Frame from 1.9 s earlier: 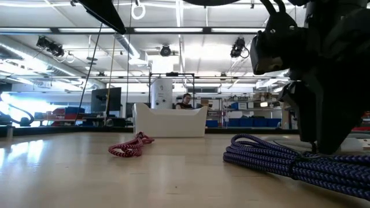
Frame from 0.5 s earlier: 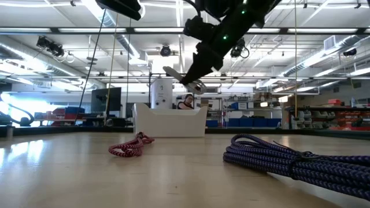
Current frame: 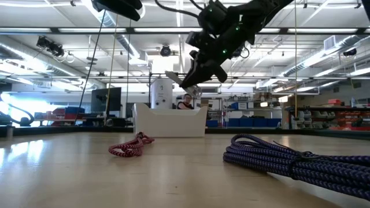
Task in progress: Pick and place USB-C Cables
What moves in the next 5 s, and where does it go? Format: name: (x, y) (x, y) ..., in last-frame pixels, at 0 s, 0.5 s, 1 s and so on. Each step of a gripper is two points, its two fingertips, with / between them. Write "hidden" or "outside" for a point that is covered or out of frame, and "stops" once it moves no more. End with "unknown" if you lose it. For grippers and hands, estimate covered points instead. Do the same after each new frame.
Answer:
red braided cable: (131, 146) (131, 146) (131, 146) (131, 146) (131, 146) (131, 146) (131, 146) (129, 146) (127, 134) (129, 103) (138, 81)
robot's left gripper: (139, 18)/(141, 8) (142, 15)/(145, 2) (142, 15)/(145, 2) (140, 17)/(142, 6) (130, 32)/(135, 24) (131, 83)/(144, 78) (134, 114)/(150, 108) (131, 130)/(148, 124) (126, 146)/(142, 144) (140, 119)/(141, 119) (149, 72)/(150, 72)
robot's right gripper: (182, 87)/(182, 86) (182, 86)/(181, 85) (180, 85)/(179, 82) (179, 82)/(181, 87) (193, 82)/(189, 88) (228, 106)/(228, 102) (238, 110)/(238, 105) (239, 110)/(239, 105) (239, 110)/(239, 106) (241, 111)/(240, 106) (245, 111)/(245, 106)

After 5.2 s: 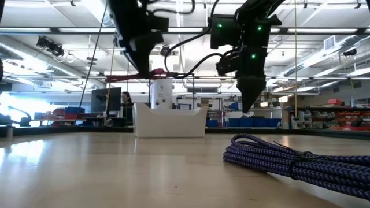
red braided cable: (143, 76) (158, 80) (165, 83) (164, 94) hidden hidden hidden hidden hidden hidden hidden
robot's left gripper: (146, 77)/(147, 77) (164, 80)/(165, 80) (168, 85)/(168, 85) (167, 93)/(169, 93) (167, 93)/(170, 94) (179, 54)/(181, 52) (171, 46)/(173, 46) (184, 47)/(186, 46) (194, 25)/(196, 21) (195, 15)/(196, 8) (192, 14)/(192, 6)
robot's right gripper: (245, 111)/(245, 106) (245, 111)/(245, 106) (241, 110)/(240, 106) (244, 110)/(243, 106) (244, 111)/(244, 107) (250, 111)/(249, 110) (252, 97)/(257, 105) (278, 58)/(293, 81) (287, 28)/(303, 64) (296, 72)/(319, 126) (287, 123)/(308, 151)

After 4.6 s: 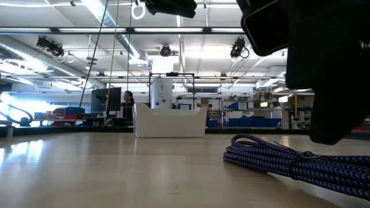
purple braided cable: (301, 165) (303, 165) (306, 165) (300, 161) (267, 100) (222, 88) (183, 88) (173, 83) (167, 96) (162, 110) (161, 113)
robot's left gripper: (193, 15)/(194, 9) (192, 14)/(192, 6) (182, 26)/(181, 21) (174, 26)/(174, 21) (171, 29)/(170, 25) (162, 24)/(162, 20) (157, 26)/(158, 22) (157, 22)/(158, 17) (170, 7)/outside (172, 4)/outside (172, 4)/outside
robot's right gripper: (298, 89)/(320, 137) (287, 136)/(309, 161) (289, 160)/(304, 173) (297, 166)/(297, 166) (236, 89)/(237, 90) (208, 93)/(208, 93) (178, 85)/(178, 85) (170, 75)/(170, 75) (175, 86)/(175, 85) (174, 87)/(172, 83) (173, 87)/(172, 83)

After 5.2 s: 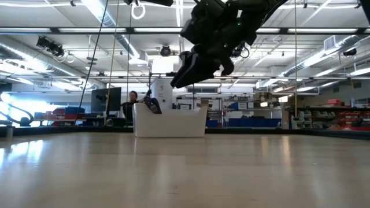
purple braided cable: (161, 113) (160, 113) (157, 112) (154, 112) (154, 112) (154, 112) (154, 113) stops
robot's right gripper: (176, 87)/(172, 85) (159, 118)/(156, 114) (152, 96)/(154, 91) (149, 99)/(150, 93) (147, 104)/(148, 99) (144, 101)/(146, 97) (146, 99)/(146, 99) (147, 104)/(147, 103) (142, 101)/(145, 97) (138, 105)/(139, 103) (141, 108)/(144, 104)

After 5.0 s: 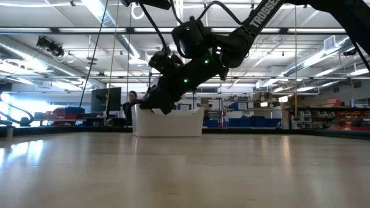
white plastic bin: (168, 122) (173, 122) (173, 122) (180, 122) (187, 121) (193, 121) (195, 121) stops
robot's right gripper: (141, 108)/(144, 104) (165, 106)/(167, 99) (189, 123)/(189, 119) (194, 127)/(193, 125) (203, 130)/(203, 130) (213, 132)/(213, 132) (214, 133)/(214, 133) (218, 136)/(218, 136) (210, 113)/(210, 114) (224, 117)/(221, 117) (227, 117)/(222, 117)

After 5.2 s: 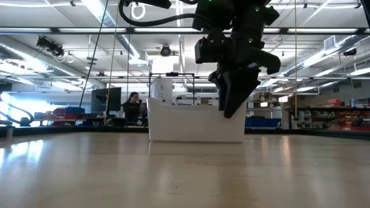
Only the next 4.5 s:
white plastic bin: (197, 121) (197, 122) (198, 122) (198, 122) (195, 122) (196, 121) (198, 120) (200, 119) (205, 121) (207, 122)
robot's right gripper: (229, 117)/(223, 117) (233, 117)/(225, 116) (235, 117)/(227, 116) (238, 118)/(230, 116) (239, 117)/(233, 116) (239, 118)/(234, 116) (242, 118)/(241, 118) (247, 119)/(246, 119) (249, 119)/(248, 119) (250, 121)/(247, 121)

